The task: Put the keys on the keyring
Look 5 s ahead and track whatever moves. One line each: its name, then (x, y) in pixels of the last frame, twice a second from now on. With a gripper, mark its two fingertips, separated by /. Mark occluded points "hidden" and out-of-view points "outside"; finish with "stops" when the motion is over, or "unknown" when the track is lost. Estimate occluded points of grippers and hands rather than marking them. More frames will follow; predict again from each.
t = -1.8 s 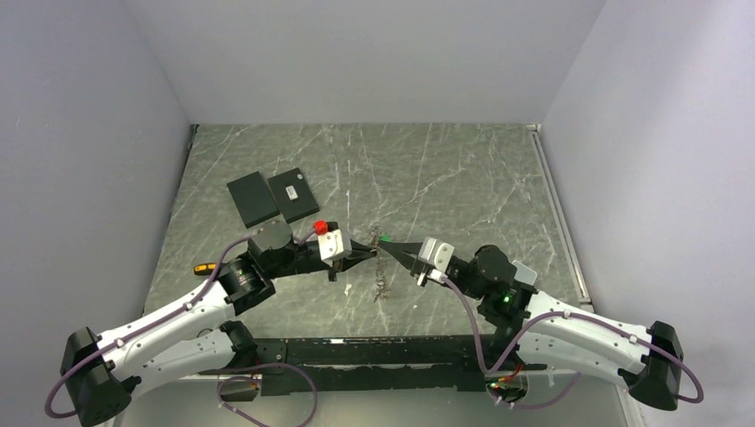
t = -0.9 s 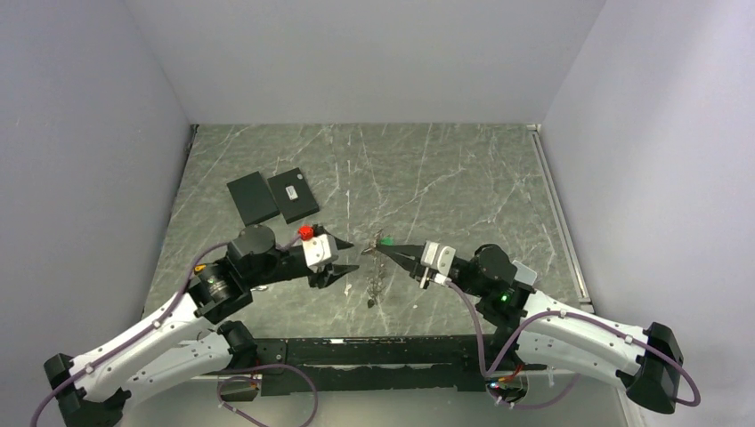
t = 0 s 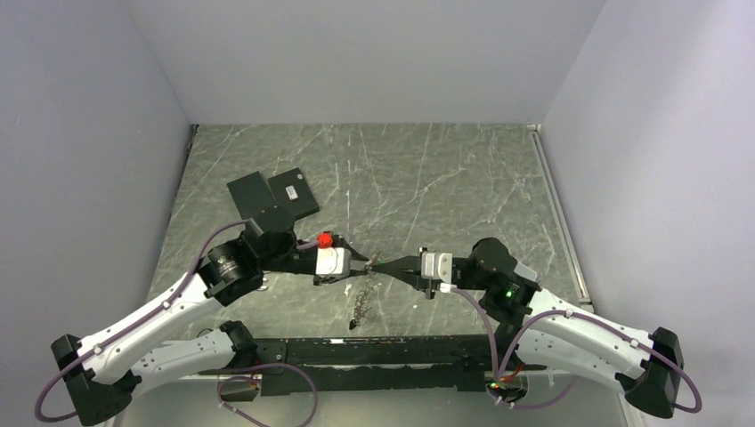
green-headed key: hidden (385, 262) (379, 266) (377, 268) (379, 275) (378, 276) hidden hidden hidden (384, 264) hidden
black-headed key: (353, 324) (364, 321) (360, 323) (360, 321) (364, 324) (366, 324) (368, 323) (370, 324) (370, 323) (370, 322) (363, 316)
robot's left gripper: (368, 261)/(367, 272) (370, 269)/(370, 269) (366, 273)/(366, 273) (365, 273)/(365, 273) (368, 278)/(368, 278) (369, 279)/(369, 279) (368, 281)/(368, 281) (369, 282)/(369, 282) (369, 270)/(368, 279) stops

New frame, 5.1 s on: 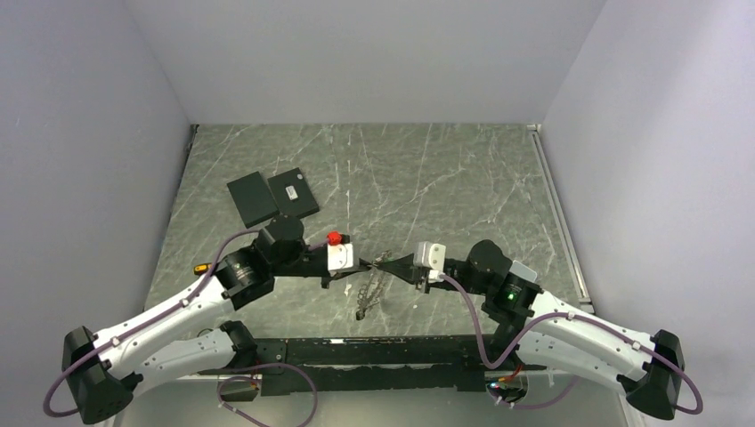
large metal keyring with small rings: (373, 283) (373, 280) (374, 280) (376, 278) (377, 281) (376, 291) (375, 290) (379, 291) (378, 292) (368, 290) (358, 288)
green-headed key: hidden hidden hidden (382, 252) (379, 254) hidden hidden (370, 263) (370, 263) (365, 267) hidden
black-headed key: (360, 315) (359, 311) (364, 313) (376, 314) (385, 317) (387, 325) (382, 322) (390, 323) (391, 324) (375, 321) (357, 318)
robot's left gripper: (370, 267)/(370, 267) (363, 264)/(363, 264) (367, 266)/(367, 266) (366, 266)/(366, 266) (347, 251)/(353, 292) (363, 253)/(364, 264) (369, 261)/(368, 274) (375, 269)/(375, 270) (368, 270)/(368, 270) (355, 272)/(355, 272) (351, 272)/(351, 272)
robot's right gripper: (377, 265)/(377, 265) (376, 260)/(376, 260) (372, 259)/(372, 259) (371, 257)/(371, 257) (373, 259)/(373, 259) (373, 268)/(373, 268) (371, 268)/(371, 268) (372, 268)/(372, 268) (372, 273)/(372, 255) (359, 275)/(360, 265) (354, 269)/(354, 269)

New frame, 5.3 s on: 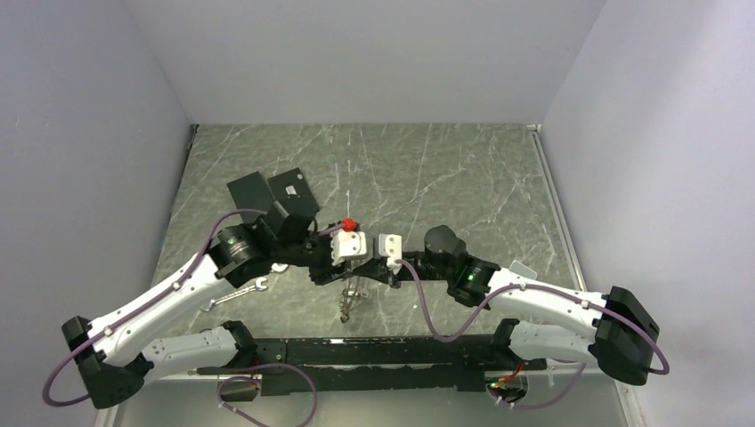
black-headed key: (344, 317) (346, 317) (359, 321) (357, 322) (357, 322) (360, 320) (357, 320) (356, 320) (365, 318) (371, 315) (372, 317)
robot's left gripper: (351, 254)/(352, 274) (338, 255)/(342, 272) (346, 256)/(348, 269) (353, 268)/(353, 271) (353, 270)/(353, 270) (358, 268)/(358, 268) (346, 262)/(347, 270) (345, 252)/(346, 265) (350, 254)/(352, 267) (345, 253)/(347, 267) (351, 257)/(352, 268)

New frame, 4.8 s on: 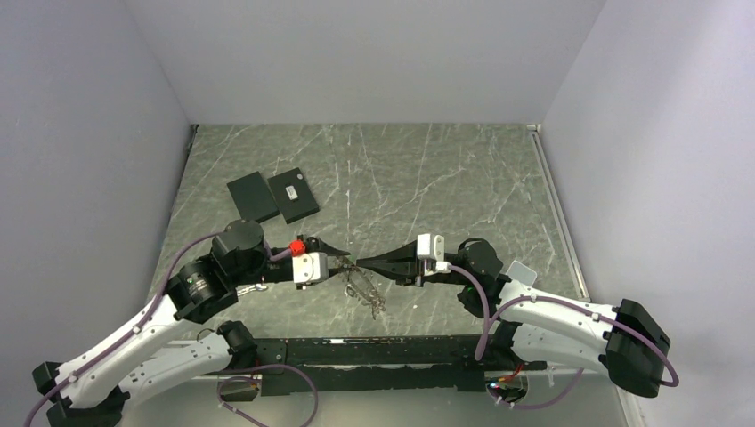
green-headed key: (353, 259) (360, 256) (363, 255) (365, 265) (373, 268) (375, 267) hidden hidden (371, 261) (370, 253) (367, 254)
black-headed key: (374, 314) (369, 321) (351, 320) (337, 317) (348, 308) (349, 312) (349, 317) (357, 318) stops
robot's left gripper: (349, 255)/(350, 267) (353, 259)/(353, 268) (354, 265)/(354, 265) (353, 267)/(353, 267) (357, 269)/(357, 269) (358, 268)/(358, 268) (358, 268)/(358, 268) (358, 267)/(358, 268) (349, 254)/(350, 271) (355, 254)/(357, 271) (358, 255)/(361, 271)
robot's right gripper: (356, 262)/(356, 262) (356, 261)/(356, 261) (355, 262)/(355, 262) (353, 270)/(354, 247) (359, 276)/(361, 262) (360, 272)/(362, 260) (359, 269)/(360, 262) (358, 266)/(358, 266) (364, 267)/(364, 267) (364, 259)/(364, 259) (361, 260)/(361, 260)

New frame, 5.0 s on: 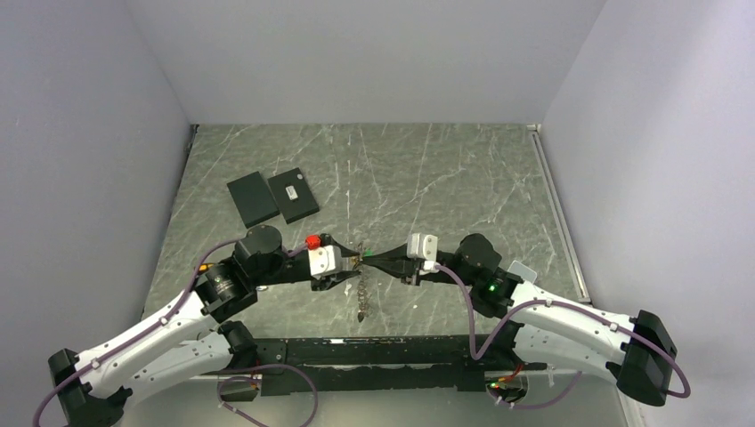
green-headed key: (367, 254) (373, 251) hidden (373, 236) (378, 242) (376, 248) (369, 255) (371, 254) (374, 251) (374, 254) (370, 259)
black-headed key: (361, 317) (362, 313) (361, 308) (355, 304) (345, 320) (333, 327) stops
robot's left gripper: (358, 255)/(361, 271) (362, 260)/(362, 260) (366, 253)/(366, 254) (356, 237)/(366, 277) (344, 243)/(349, 275) (351, 248)/(354, 272) (355, 248)/(357, 268) (361, 254)/(362, 268) (367, 260)/(367, 261) (360, 261)/(360, 261) (356, 263)/(356, 263)
robot's right gripper: (361, 260)/(361, 260) (361, 255)/(361, 255) (354, 246)/(354, 246) (359, 239)/(359, 239) (362, 248)/(362, 248) (359, 255)/(359, 255) (359, 262)/(359, 262) (359, 262)/(359, 262) (359, 258)/(359, 258) (363, 260)/(366, 244) (361, 266)/(362, 256)

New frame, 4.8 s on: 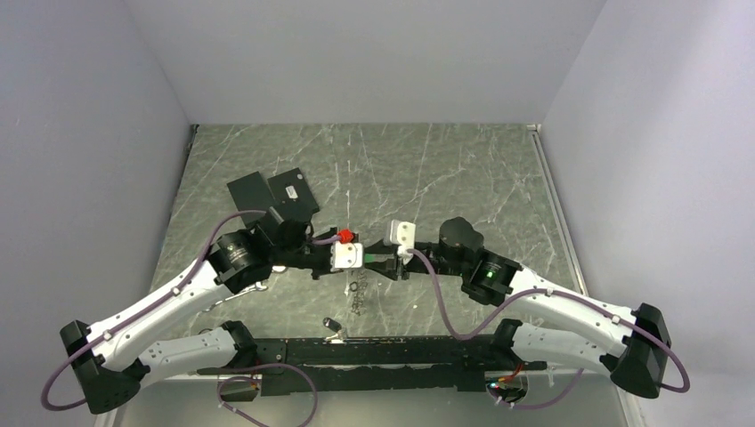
large metal keyring with small rings: (357, 282) (353, 283) (354, 282) (361, 285) (367, 269) (366, 261) (367, 261) (373, 261) (383, 263) (384, 263) (389, 268)
green-headed key: (370, 258) (370, 262) hidden (364, 259) (374, 243) (385, 234) (380, 232) (381, 230) (387, 229) (392, 232) (399, 238)
robot's left gripper: (358, 261)/(358, 261) (356, 262)/(356, 262) (354, 262)/(354, 262) (345, 231)/(349, 275) (349, 238)/(355, 271) (359, 232)/(365, 260) (364, 237)/(366, 242) (367, 244)/(367, 244) (373, 245)/(373, 245) (356, 242)/(361, 268) (326, 222)/(341, 264)
robot's right gripper: (359, 264)/(361, 252) (360, 266)/(360, 259) (355, 261)/(355, 261) (361, 266)/(361, 266) (373, 247)/(373, 247) (372, 237)/(372, 237) (369, 236)/(369, 236) (368, 235)/(368, 235) (361, 230)/(361, 230) (367, 232)/(367, 232) (376, 238)/(376, 238)

